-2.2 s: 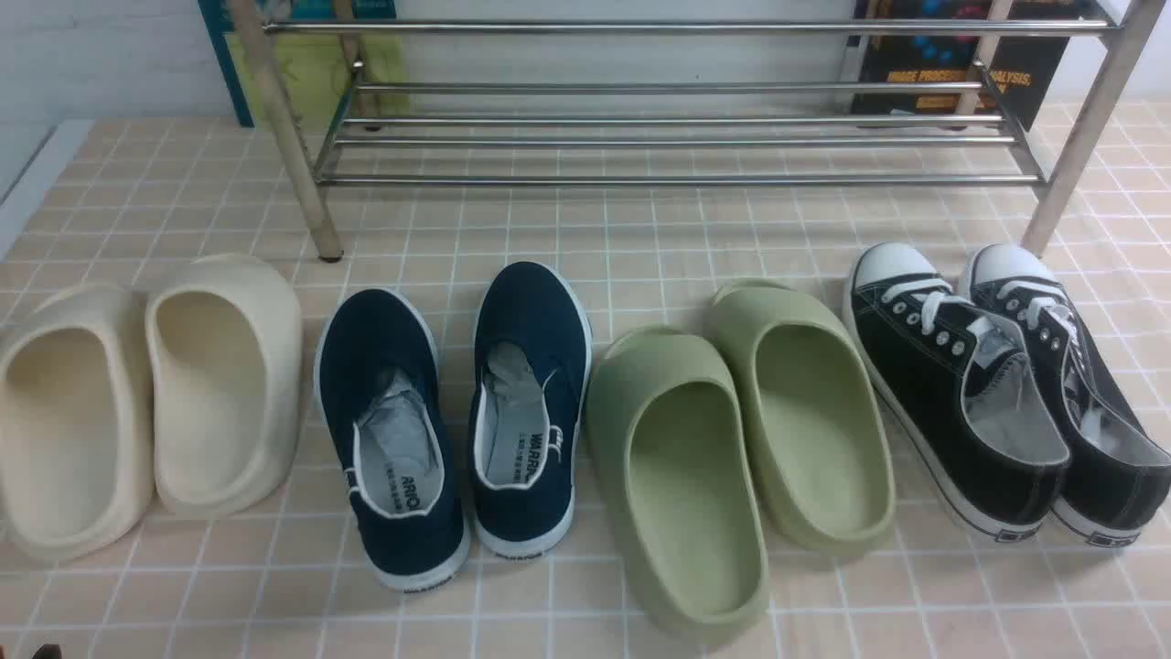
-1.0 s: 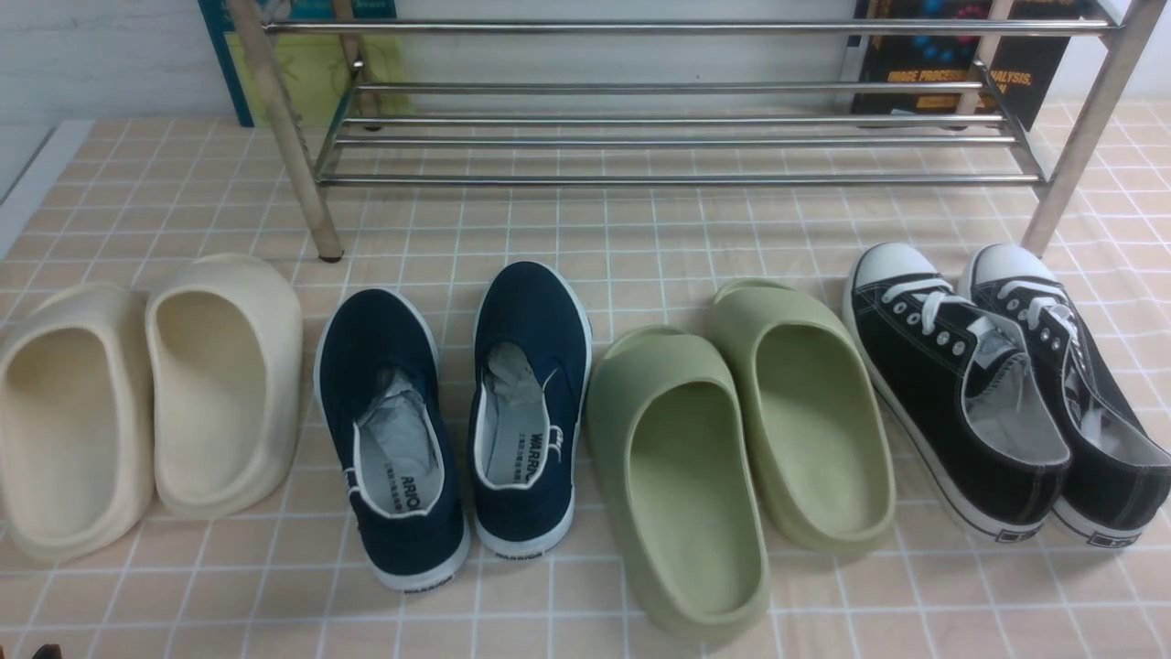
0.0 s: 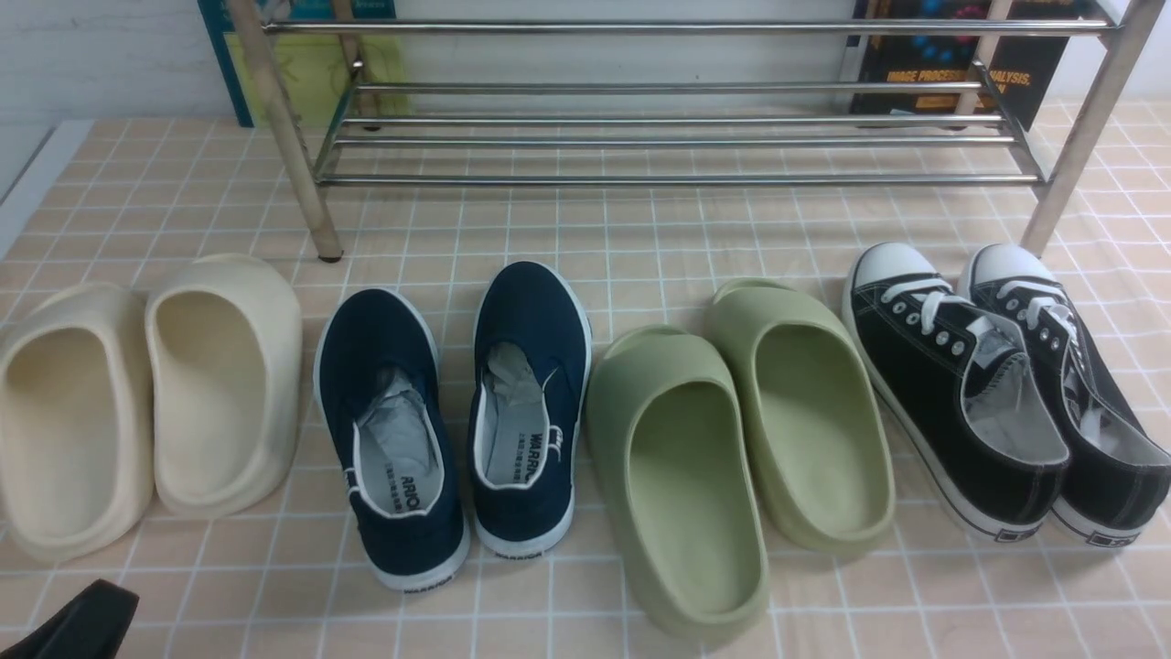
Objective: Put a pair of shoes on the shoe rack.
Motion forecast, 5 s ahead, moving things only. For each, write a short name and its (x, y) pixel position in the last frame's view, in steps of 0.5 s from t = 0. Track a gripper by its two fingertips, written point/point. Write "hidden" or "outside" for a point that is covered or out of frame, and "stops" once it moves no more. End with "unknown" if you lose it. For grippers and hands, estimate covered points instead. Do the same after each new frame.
navy canvas shoe: (390, 439) (390, 439) (390, 439) (390, 439) (390, 439) (393, 438) (415, 319) (441, 207) (445, 127) stops
robot's left gripper: (79, 614)/(90, 587) outside outside (236, 415)/(329, 429) (363, 482)/(435, 484) (404, 485)/(412, 486) (399, 290)/(406, 289) (440, 199)/(446, 198) (457, 125)/(472, 123) (362, 83)/(424, 84) (389, 223)/(441, 233)

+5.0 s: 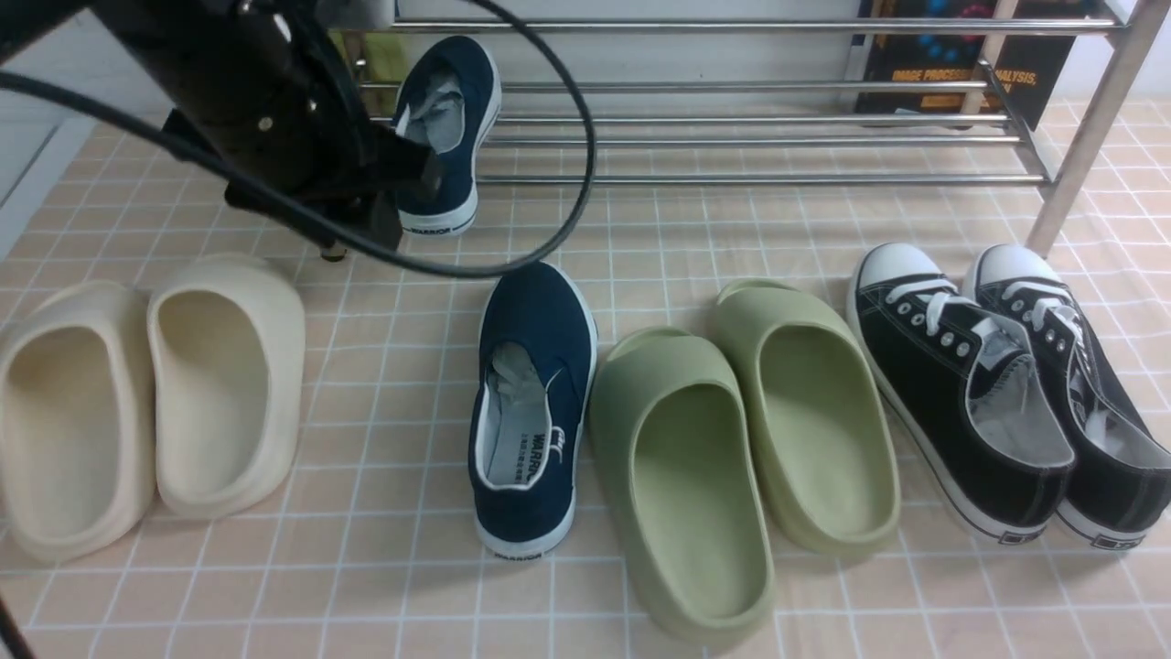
navy canvas shoe: (529, 408) (529, 408) (531, 408) (532, 402) (557, 320) (598, 190) (525, 116) (538, 141) (539, 140) (542, 135) (545, 130)
robot's left gripper: (389, 223)/(441, 233) (416, 456)/(466, 469) (483, 448)/(530, 453) (516, 482)/(535, 482) (555, 312)/(558, 313) (589, 236)/(593, 236) (538, 149)/(551, 146) (511, 108)/(560, 102) (508, 263)/(508, 264) (573, 203)/(573, 203) (446, 233)/(448, 233)

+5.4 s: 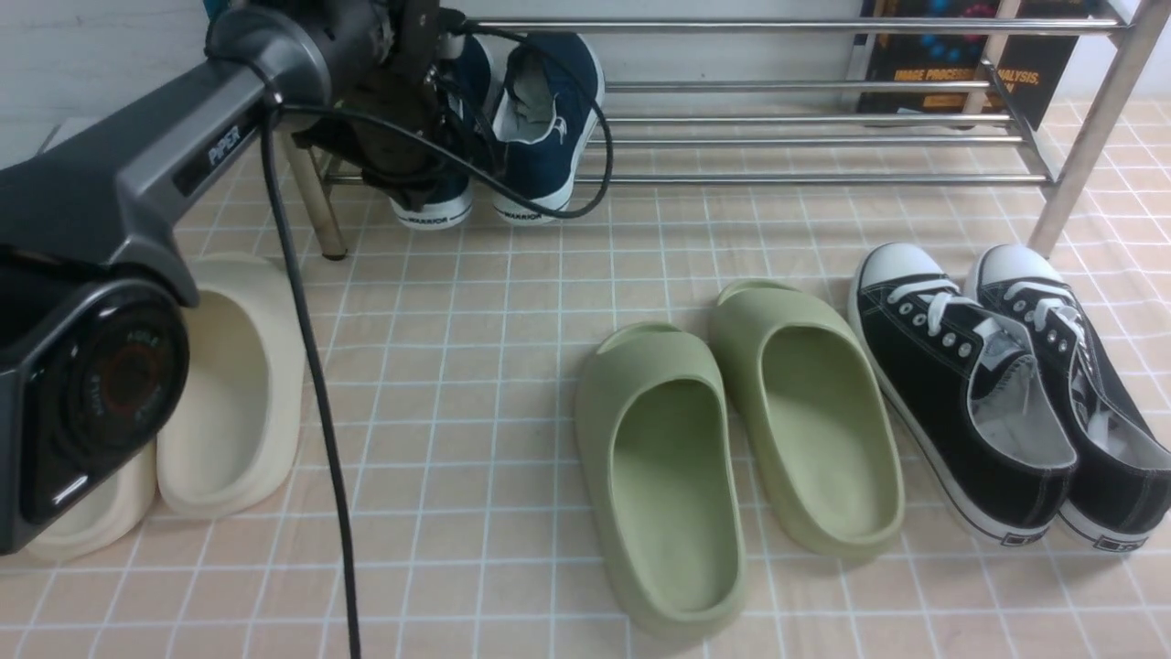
robot's left gripper: (472, 192)/(474, 192) (406, 116)/(409, 117) outside outside outside outside outside (43, 636)/(46, 636) (56, 650)/(60, 650) stops

